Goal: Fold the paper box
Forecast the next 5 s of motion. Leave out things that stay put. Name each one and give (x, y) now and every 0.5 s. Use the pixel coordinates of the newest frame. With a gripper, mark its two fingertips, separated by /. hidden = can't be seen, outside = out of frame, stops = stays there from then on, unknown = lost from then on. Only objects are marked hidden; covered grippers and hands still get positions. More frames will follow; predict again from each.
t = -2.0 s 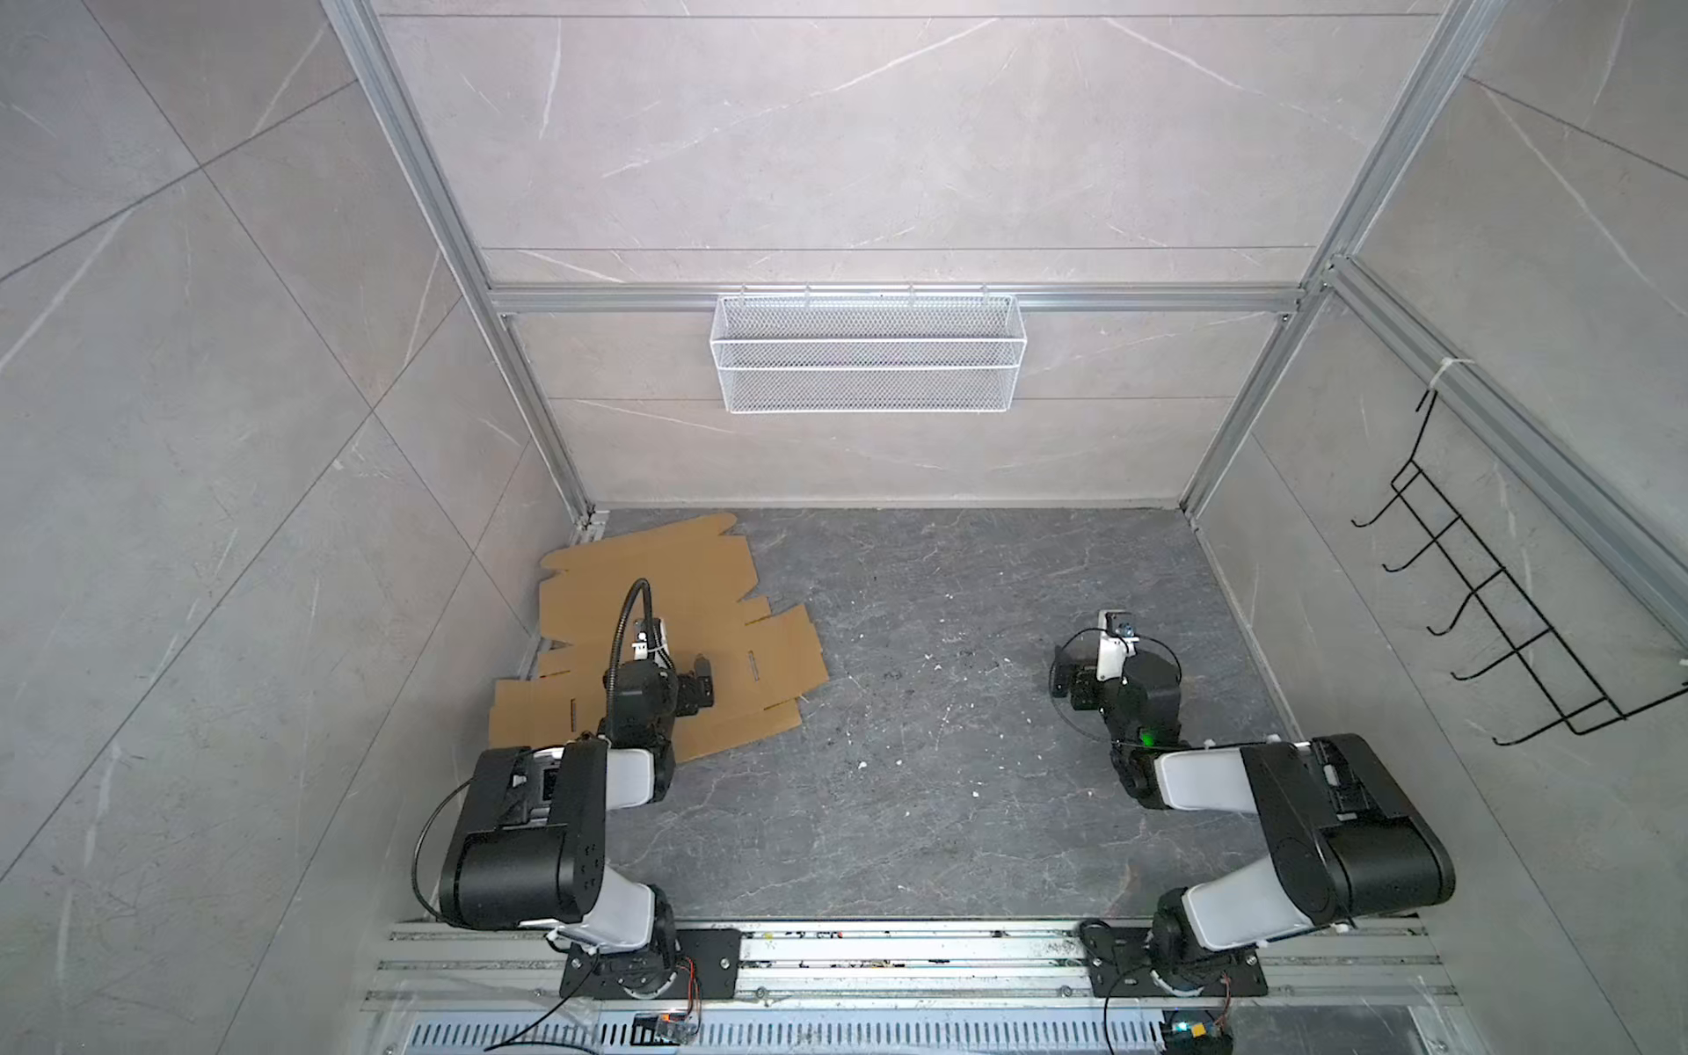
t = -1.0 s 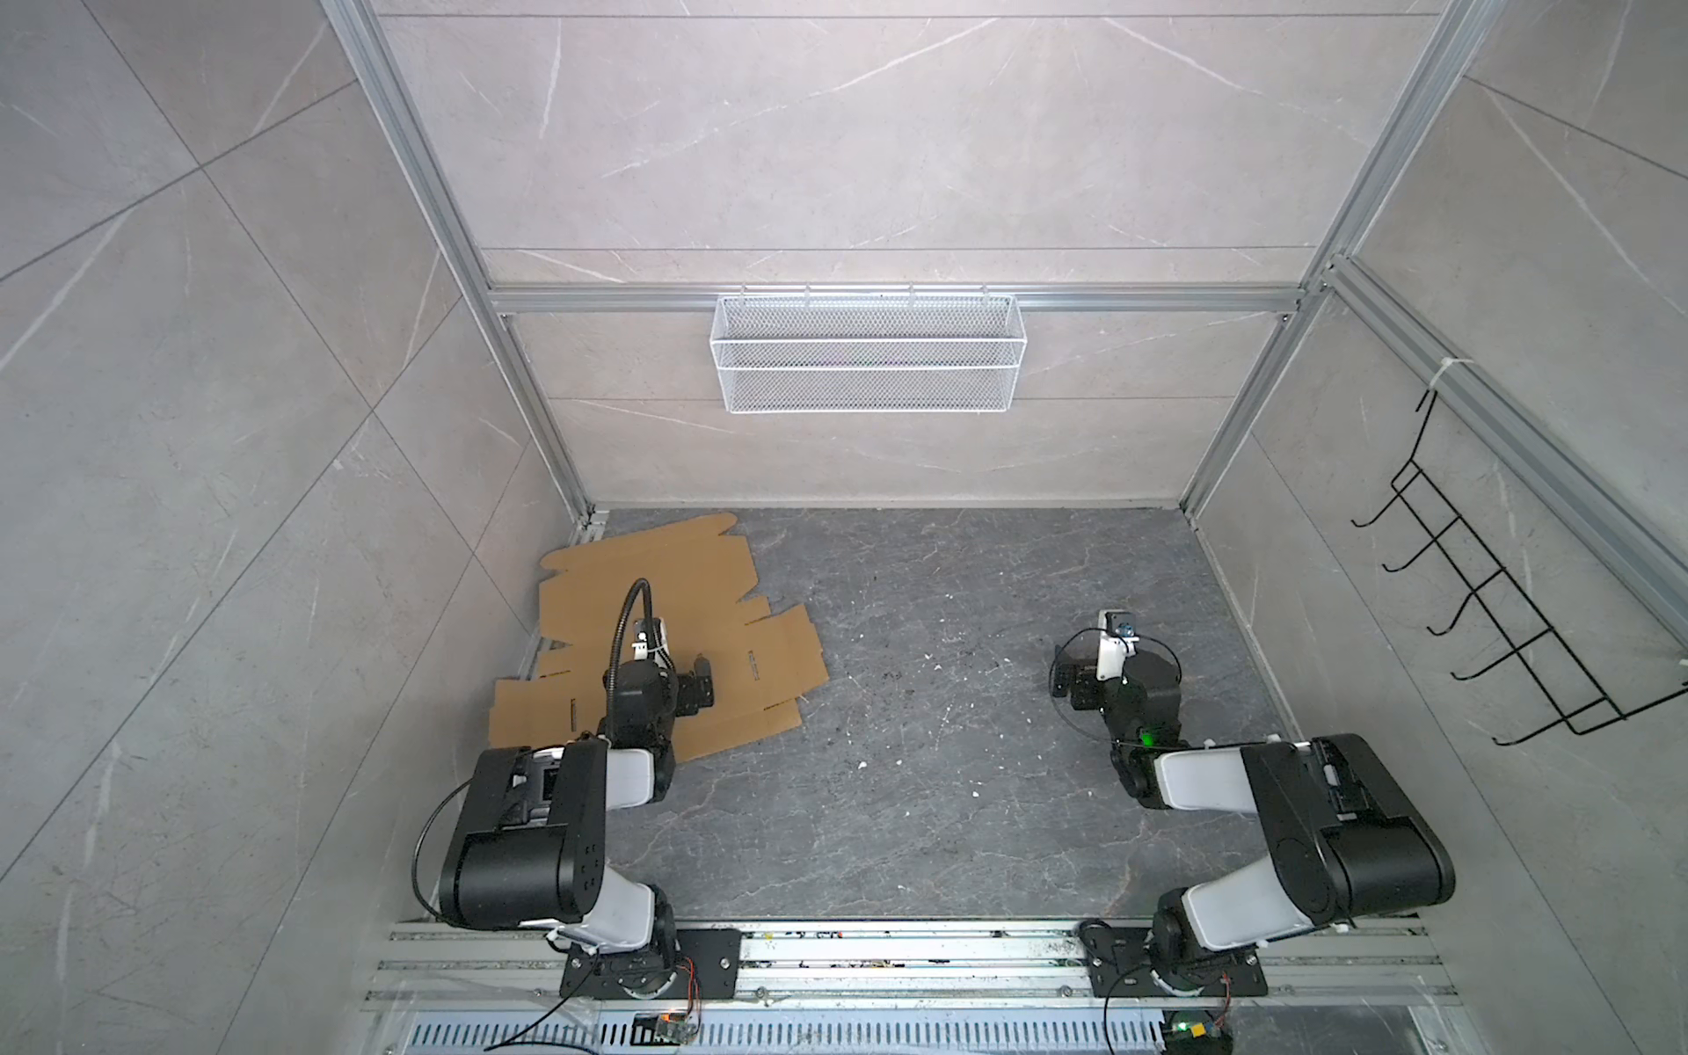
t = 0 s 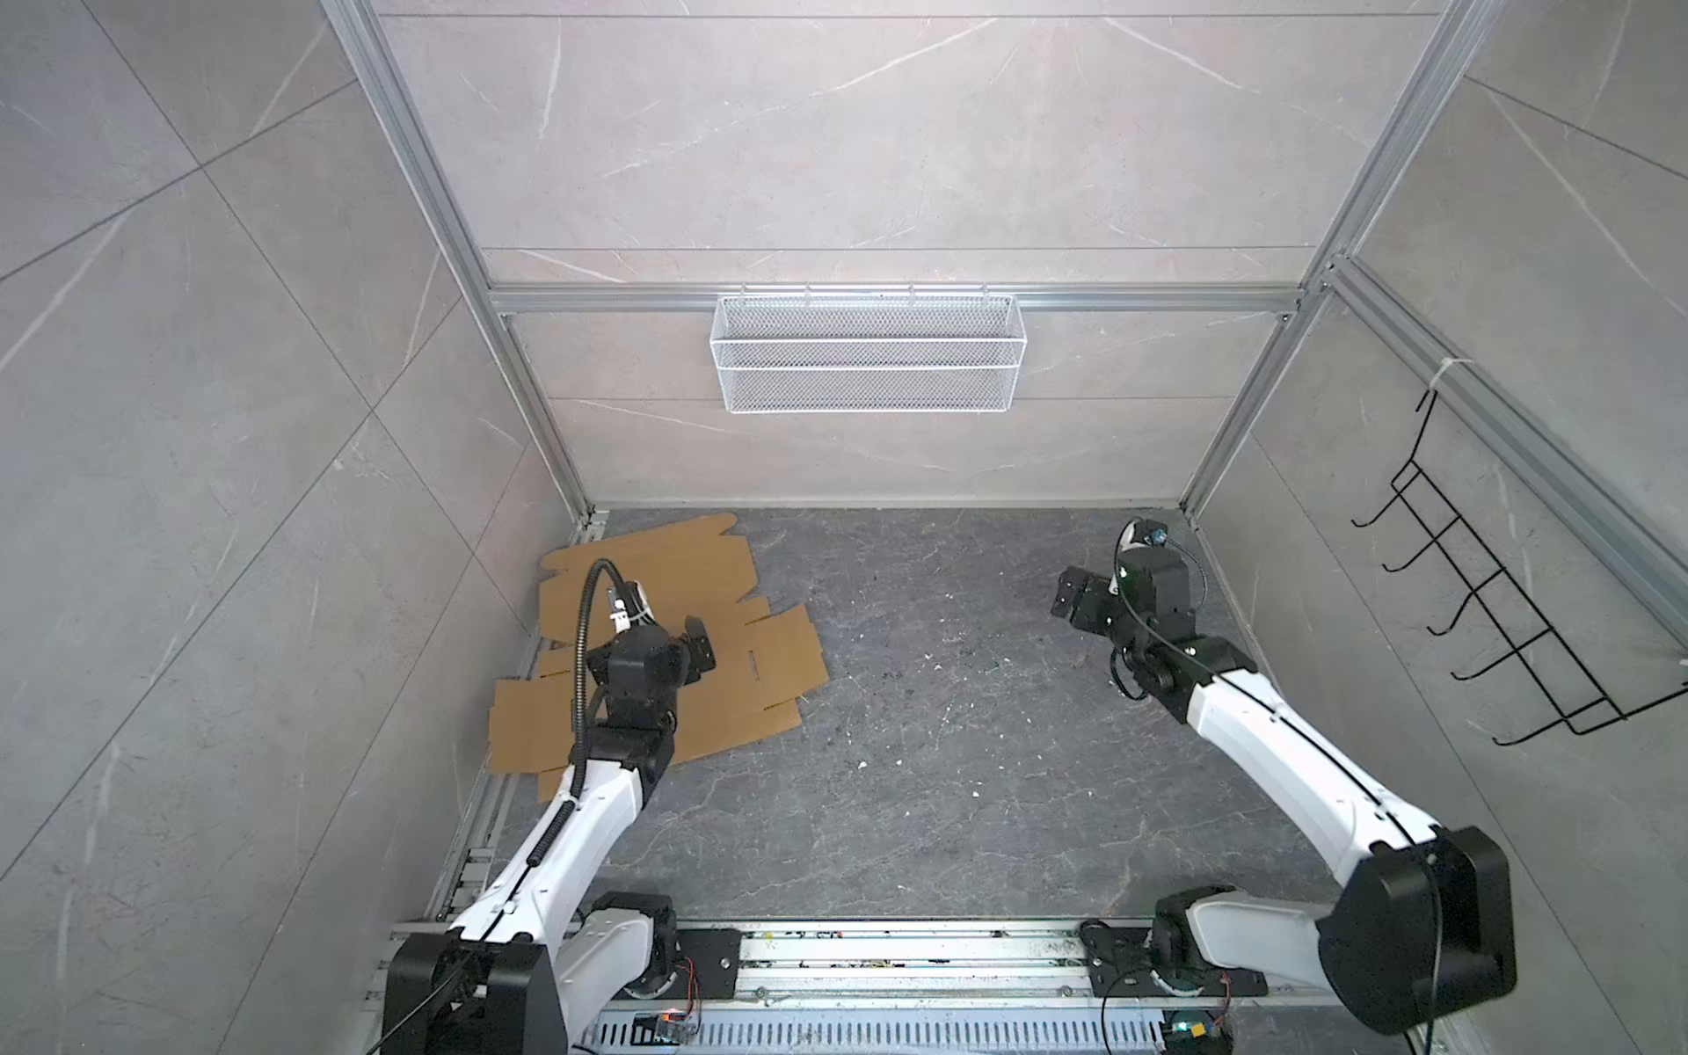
brown cardboard box blank: (657, 657) (657, 657) (657, 657) (657, 657) (665, 657) (828, 678) (847, 702) stops
left gripper: (694, 622)/(709, 657) (715, 630)/(731, 659) (760, 644)/(773, 675) (762, 646)/(775, 678) (741, 636)/(757, 667) (836, 622)/(839, 657) (860, 628)/(860, 662) (856, 651)/(856, 682) (853, 665)/(853, 694) (850, 669)/(850, 698) (813, 647)/(815, 676)
right gripper: (1055, 612)/(1065, 575) (878, 678)/(889, 651) (802, 662)/(810, 638) (799, 673)/(805, 649) (815, 675)/(820, 659) (968, 720)/(973, 704) (997, 728)/(1002, 712) (940, 736)/(945, 716) (939, 726)/(946, 706) (979, 701)/(988, 678) (1001, 736)/(1007, 719)

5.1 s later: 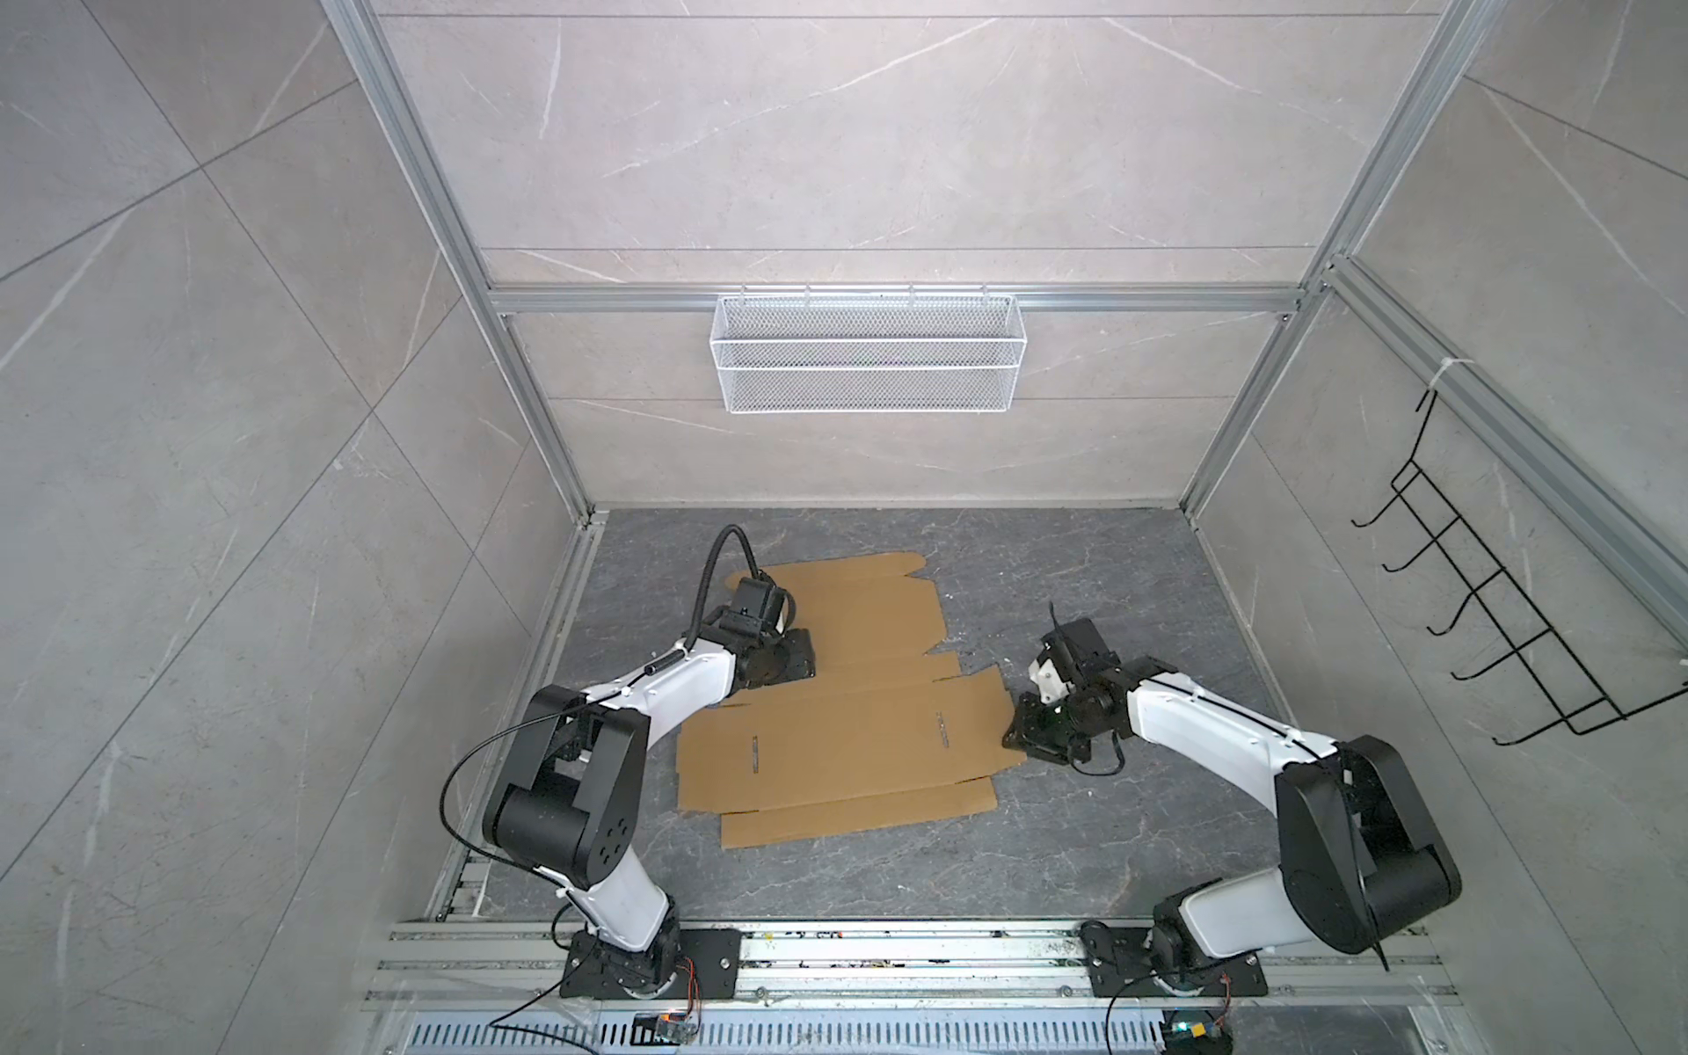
brown cardboard box blank: (847, 702) (823, 675) (816, 674) (810, 673) (807, 673) (799, 673) (806, 694) (837, 718) stops
left gripper: (805, 641)/(807, 670) (805, 707)/(810, 736) (803, 663)/(810, 691) (802, 620)/(810, 646) (790, 628)/(798, 655) (786, 646)/(794, 673) (820, 694)/(826, 718) (868, 739)/(870, 766) (868, 736)/(868, 763) (844, 719)/(843, 747) (831, 678)/(828, 702)
right gripper: (1005, 746)/(1010, 731) (979, 651)/(981, 633) (964, 695)/(971, 677) (949, 738)/(960, 720) (915, 730)/(926, 715) (899, 720)/(910, 709) (926, 705)/(934, 692) (976, 683)/(983, 668) (974, 733)/(979, 714) (953, 784)/(958, 768) (981, 715)/(986, 702)

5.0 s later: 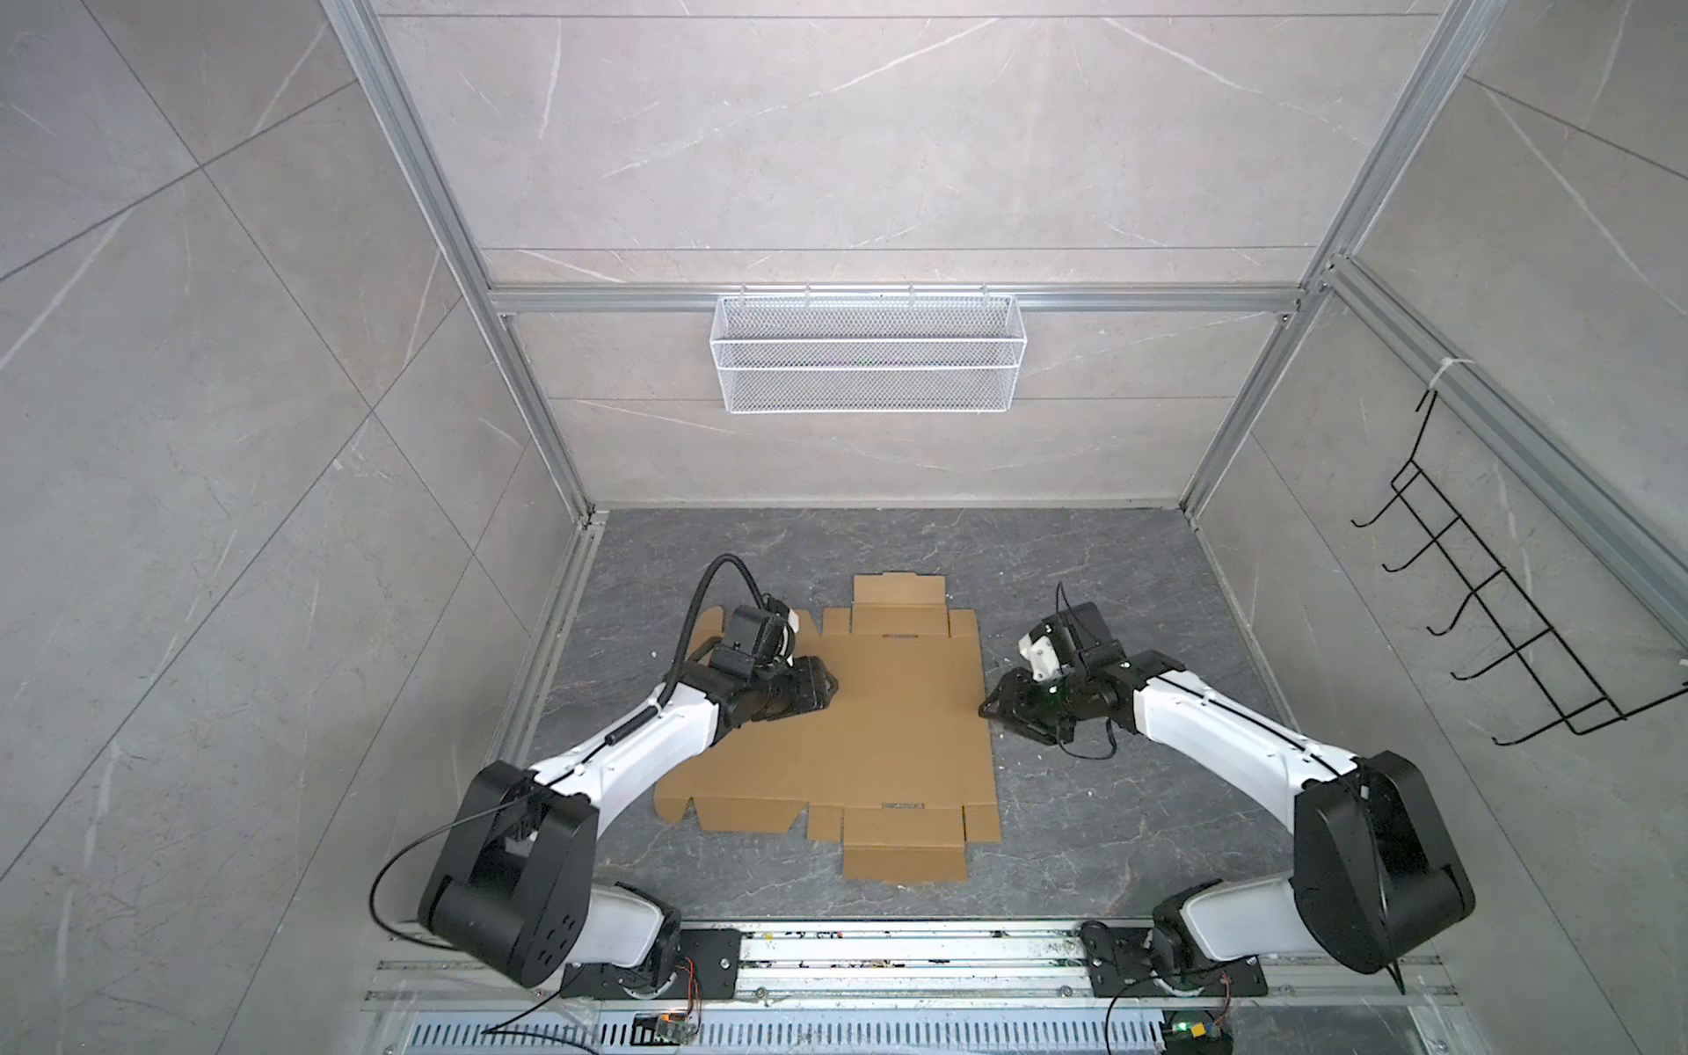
brown cardboard box blank: (839, 725) (839, 725) (837, 723) (838, 727) (841, 732) (870, 738) (890, 735) (884, 731) (897, 713) (890, 704) (871, 706)
left gripper: (831, 678)/(828, 702) (824, 695)/(822, 717) (823, 699)/(820, 720) (826, 703)/(823, 724) (830, 708)/(827, 730) (849, 738)/(847, 761) (874, 745)/(871, 766) (888, 741)/(885, 762) (848, 744)/(844, 765) (849, 756)/(844, 777) (878, 765)/(872, 786)
right gripper: (981, 715)/(986, 702) (970, 719)/(975, 708) (968, 722)/(973, 712) (968, 722)/(972, 710) (968, 720)/(971, 707) (975, 698)/(972, 685) (968, 693)/(963, 679) (945, 688)/(940, 675) (934, 669)/(927, 658) (909, 666)/(902, 654) (889, 670)/(886, 657)

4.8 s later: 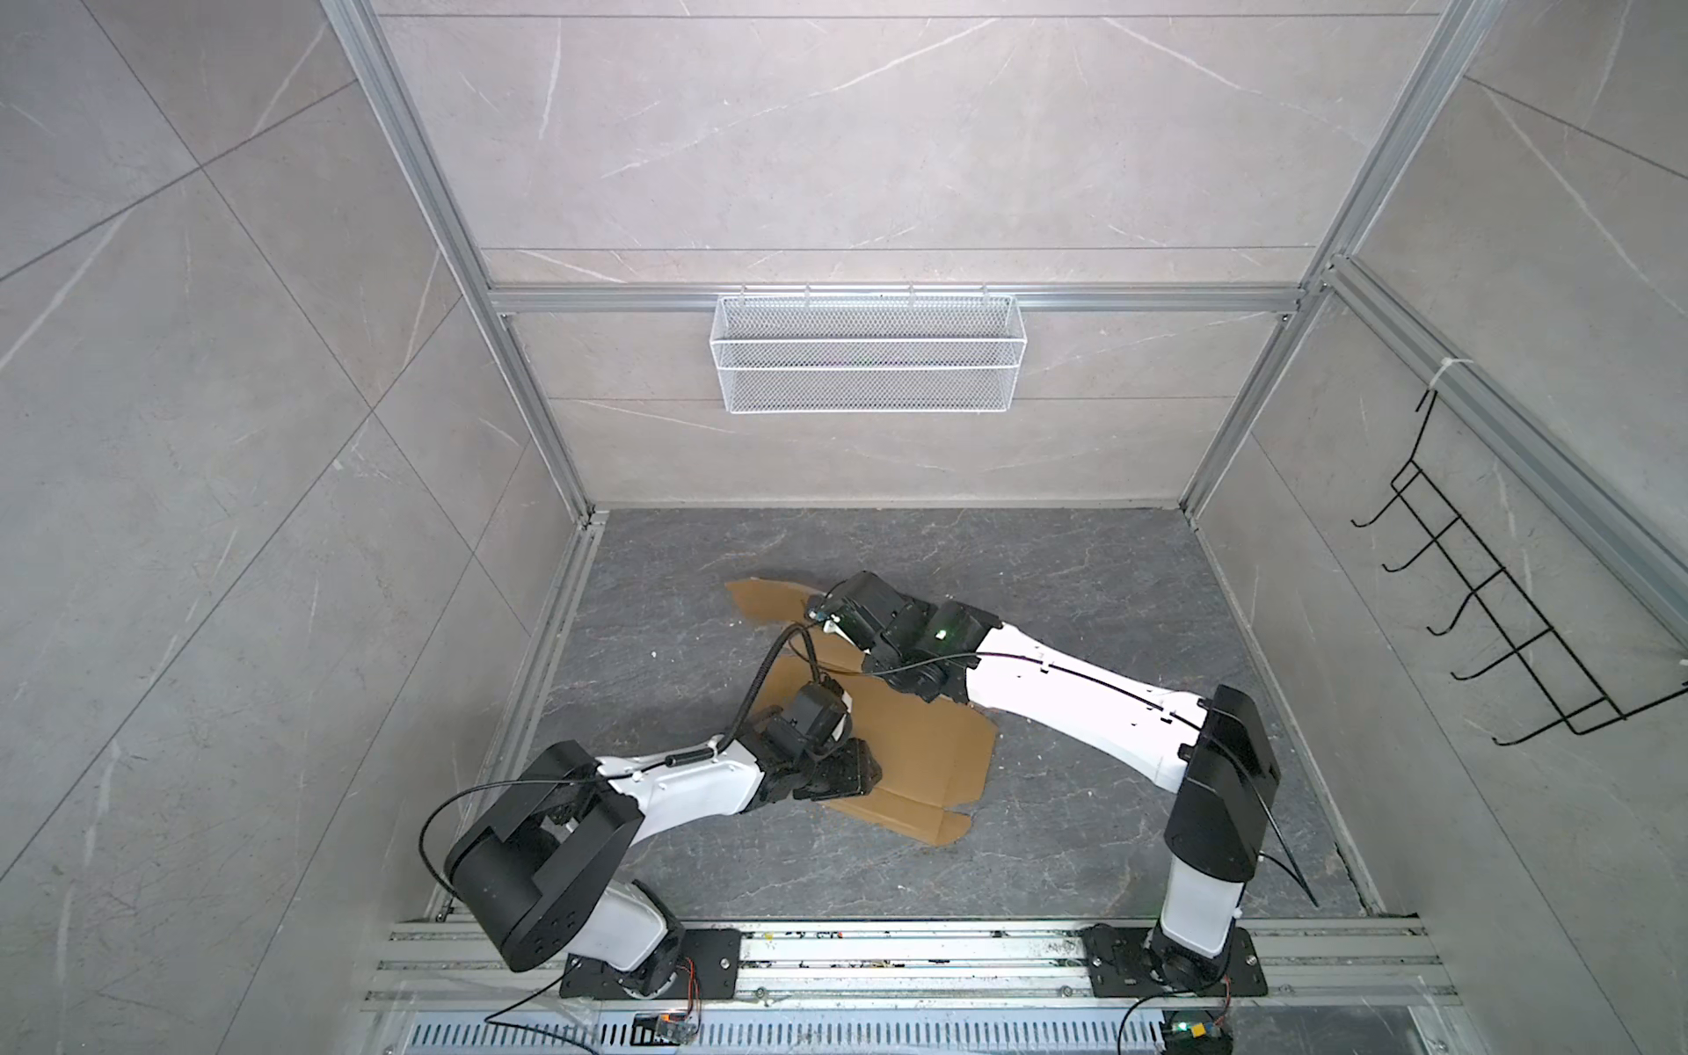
left gripper: (876, 765)/(870, 786) (881, 765)/(876, 786) (784, 657)/(777, 685) (763, 566)/(761, 595) (781, 549)/(779, 576) (801, 555)/(798, 579) (811, 565)/(808, 589) (812, 571)/(810, 593) (826, 588)/(820, 604) (823, 583)/(818, 599) (770, 575)/(765, 593)

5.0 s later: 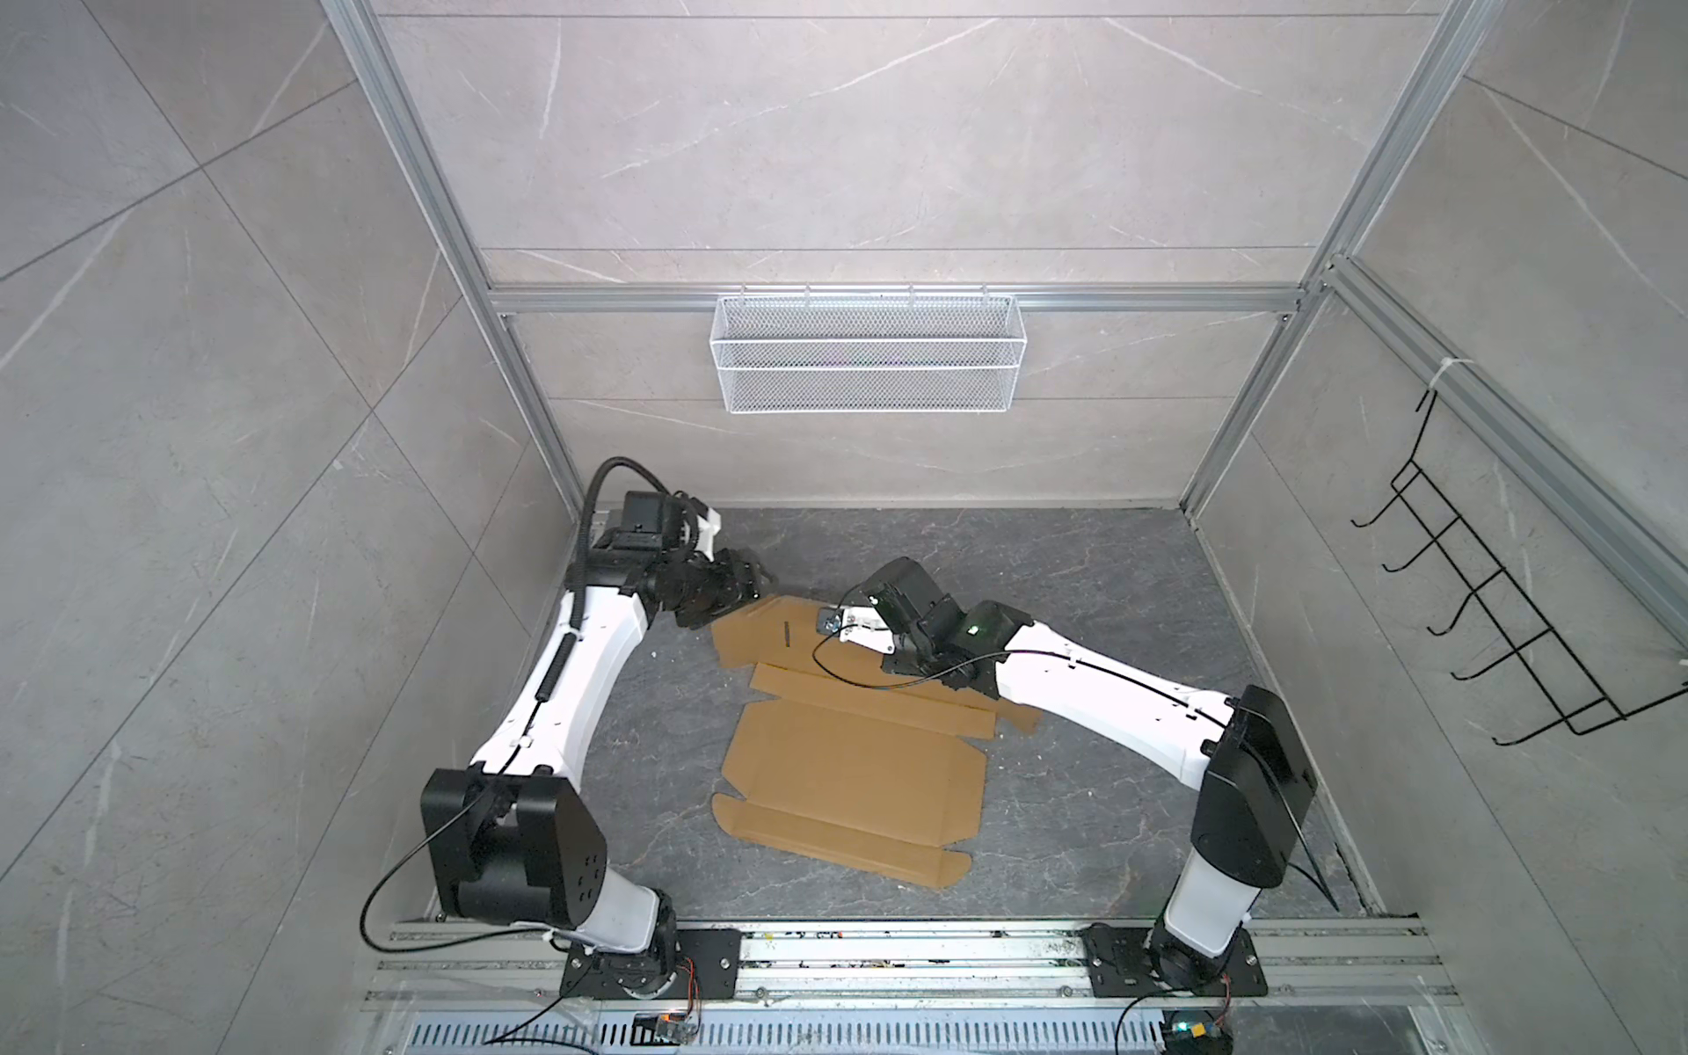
left gripper: (770, 575)/(765, 593) (753, 645)/(746, 663) (752, 682)/(744, 699) (760, 679)/(753, 695) (765, 678)/(760, 691) (762, 678)/(757, 691) (765, 680)/(760, 694) (769, 680)/(763, 696) (791, 684)/(785, 699) (793, 672)/(787, 691) (759, 640)/(755, 661)

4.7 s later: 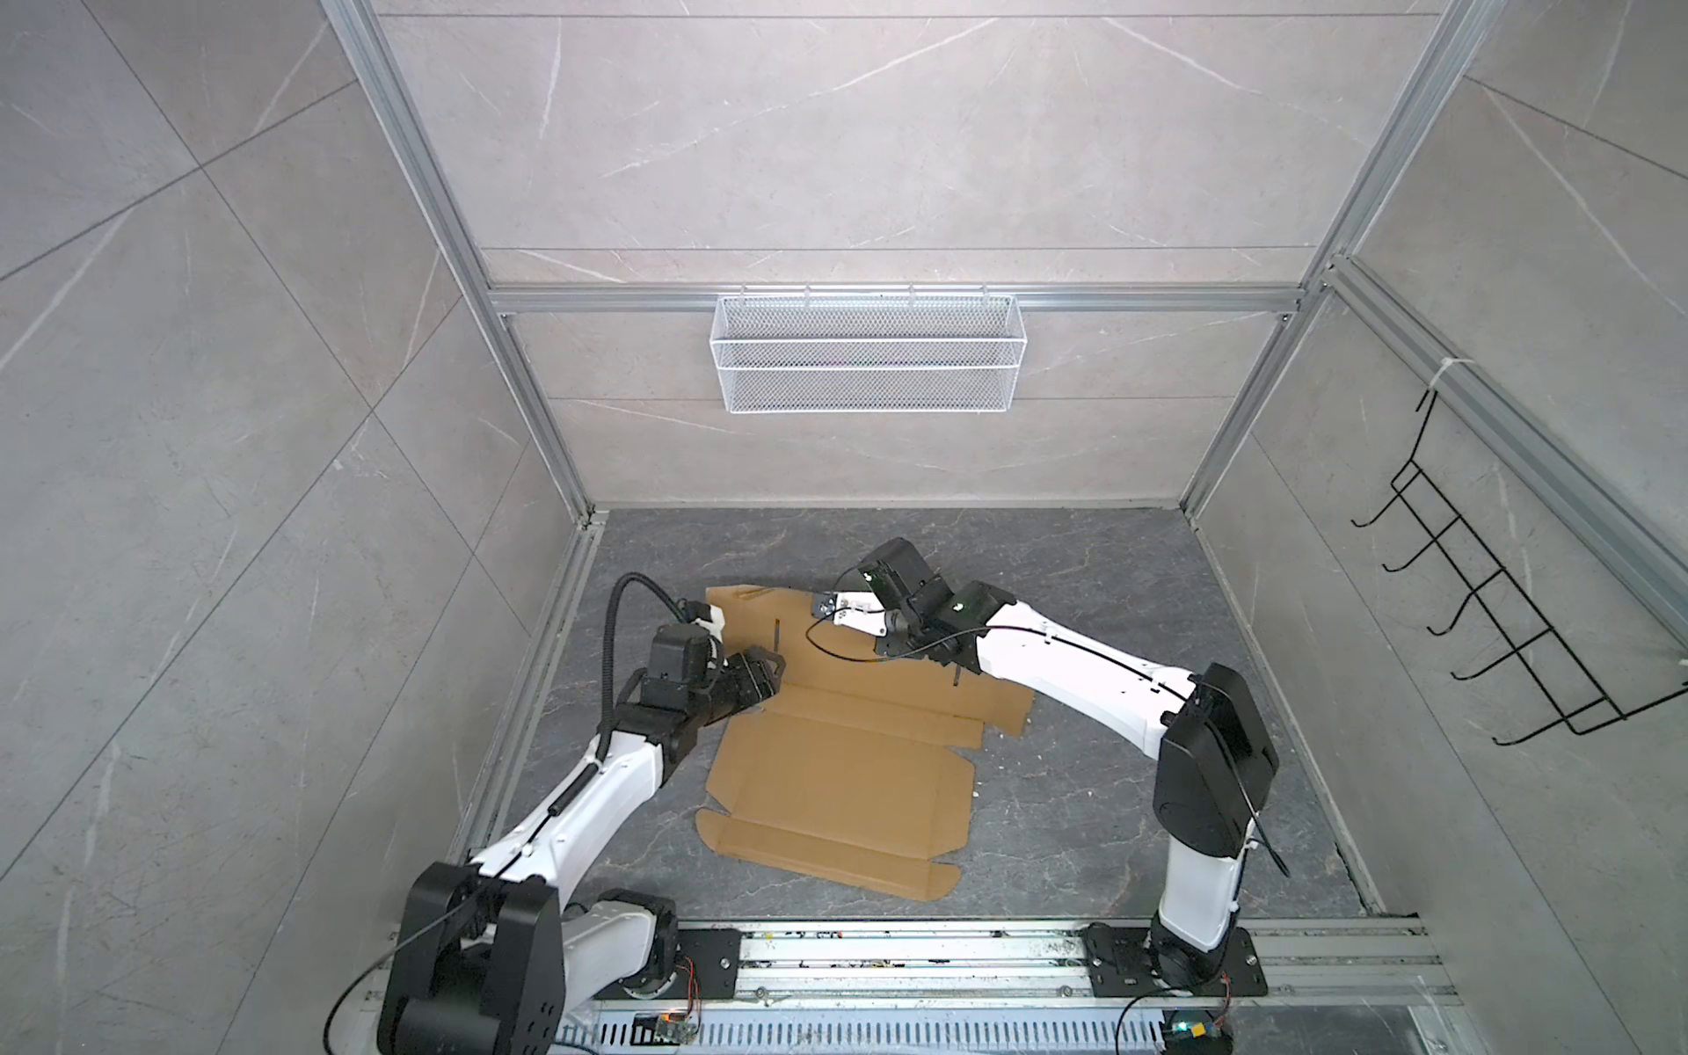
left gripper: (783, 662)/(778, 683) (737, 621)/(734, 642) (695, 583)/(695, 604) (722, 578)/(722, 598) (751, 578)/(750, 596) (787, 588)/(783, 606) (808, 597)/(804, 614) (797, 602)/(796, 621) (769, 607)/(769, 625) (726, 607)/(726, 625) (683, 604)/(683, 622)

